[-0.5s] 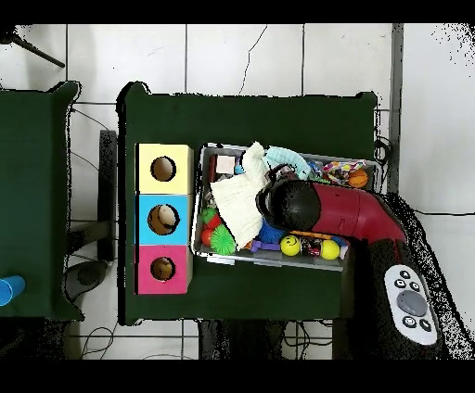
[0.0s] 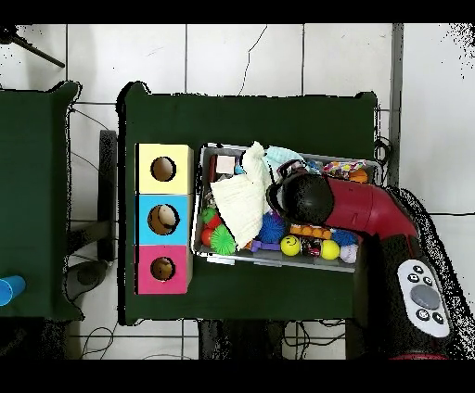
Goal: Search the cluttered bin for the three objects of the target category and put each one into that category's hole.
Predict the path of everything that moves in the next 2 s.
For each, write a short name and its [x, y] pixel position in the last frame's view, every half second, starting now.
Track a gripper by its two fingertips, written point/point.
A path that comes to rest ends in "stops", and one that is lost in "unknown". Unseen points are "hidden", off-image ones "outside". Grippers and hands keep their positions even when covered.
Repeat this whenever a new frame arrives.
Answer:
gripper: [300, 175]/[300, 175] [289, 173]/[289, 173] [257, 170]/[261, 174] [247, 169]/[258, 181] [253, 181]/[263, 192]

